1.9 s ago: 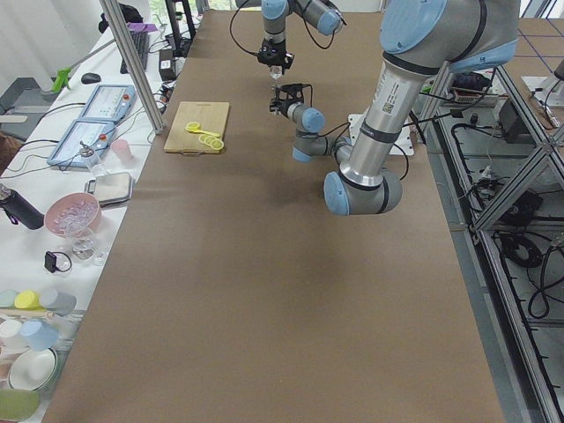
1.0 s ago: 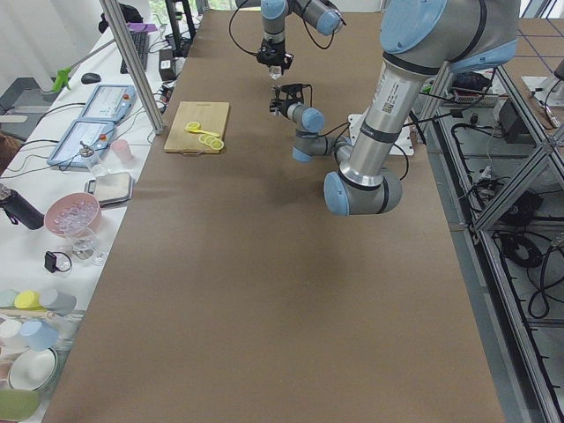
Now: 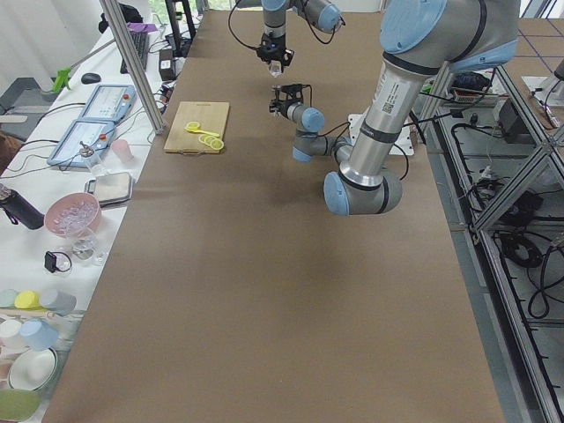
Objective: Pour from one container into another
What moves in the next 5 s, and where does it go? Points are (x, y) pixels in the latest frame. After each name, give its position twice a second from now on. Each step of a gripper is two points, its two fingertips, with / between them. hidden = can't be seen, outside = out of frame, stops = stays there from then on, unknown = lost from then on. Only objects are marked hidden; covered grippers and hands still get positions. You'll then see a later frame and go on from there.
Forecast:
steel jigger: (277, 100) (275, 102) (272, 103) (255, 106) (245, 113) (235, 123) (222, 131) (208, 140) (193, 147) (209, 152) (226, 157)
small clear glass: (276, 69) (274, 58) (271, 47) (271, 37) (262, 32) (254, 28) (246, 33) (240, 37) (240, 35) (246, 42) (252, 49)
robot's left gripper: (273, 102)/(277, 102) (273, 102)/(277, 102) (268, 105)/(272, 104) (251, 107)/(256, 107) (242, 112)/(247, 111) (230, 124)/(234, 123) (218, 132)/(222, 132) (204, 143)/(208, 141) (190, 152)/(192, 148) (203, 155)/(203, 152) (222, 163)/(222, 159)
robot's right gripper: (283, 74)/(272, 72) (281, 67)/(271, 64) (278, 53)/(267, 51) (277, 45)/(267, 43) (270, 39)/(259, 37) (260, 36)/(250, 35) (248, 41)/(239, 40) (246, 44)/(237, 44) (246, 43)/(237, 42) (252, 49)/(242, 47) (259, 59)/(250, 58)

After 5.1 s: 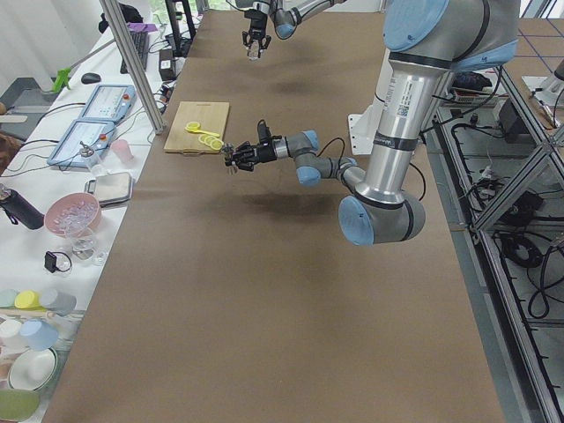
steel jigger: (230, 159) (242, 165) (246, 167) (248, 168) stops
small clear glass: (254, 51) (257, 57) (258, 62) (258, 68) (262, 76) (264, 83) stops
robot's left gripper: (226, 164)/(226, 161) (238, 171)/(238, 168) (241, 172)/(241, 168) (244, 173)/(243, 169) (245, 172)/(244, 168) (244, 172)/(244, 169) (244, 172)/(244, 169) (245, 172)/(244, 169) (246, 174)/(245, 168) stops
robot's right gripper: (259, 60)/(250, 59) (262, 64)/(253, 62) (266, 67)/(257, 66) (263, 75)/(255, 74) (267, 84)/(258, 83) (269, 87)/(261, 87) (269, 90)/(260, 89) (268, 91)/(259, 90) (272, 89)/(255, 87) (268, 84)/(252, 83) (265, 78)/(249, 77)

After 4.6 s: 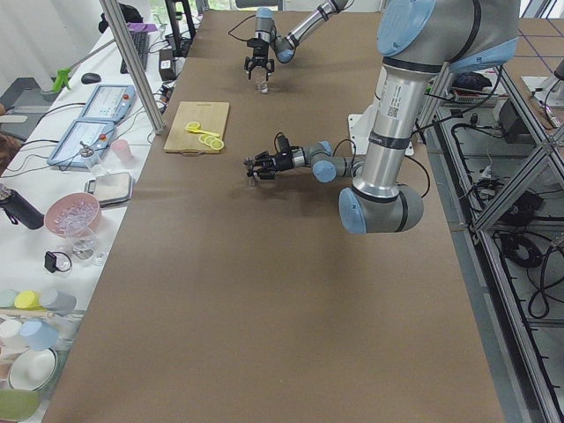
robot's left gripper: (247, 175)/(246, 167) (249, 176)/(247, 166) (253, 176)/(250, 161) (261, 174)/(259, 159) (265, 168)/(264, 152) (267, 157)/(266, 139) (265, 146)/(264, 129) (252, 136)/(256, 121) (220, 148)/(232, 136) (208, 190)/(222, 173) (209, 237)/(216, 213)
robot's right gripper: (267, 83)/(251, 82) (265, 77)/(249, 76) (264, 76)/(248, 75) (259, 71)/(244, 69) (247, 66)/(235, 63) (236, 57)/(230, 51) (238, 36)/(238, 28) (260, 24)/(261, 16) (279, 14)/(281, 7) (280, 8)/(282, 1) (281, 8)/(283, 1)

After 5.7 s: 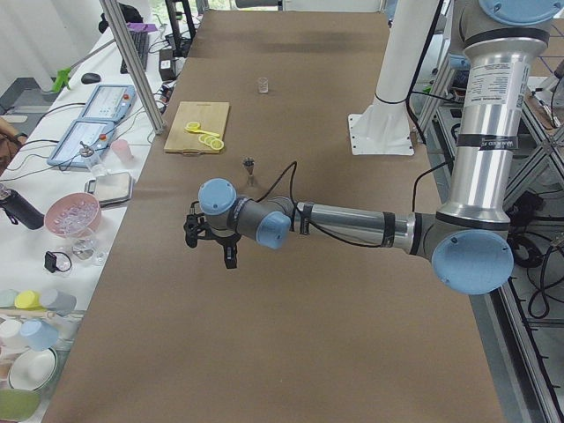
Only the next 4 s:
robot's left gripper: (233, 263)/(233, 235) (236, 269)/(236, 240) (241, 272)/(244, 243) (242, 286)/(248, 255) (248, 298)/(251, 266) stops

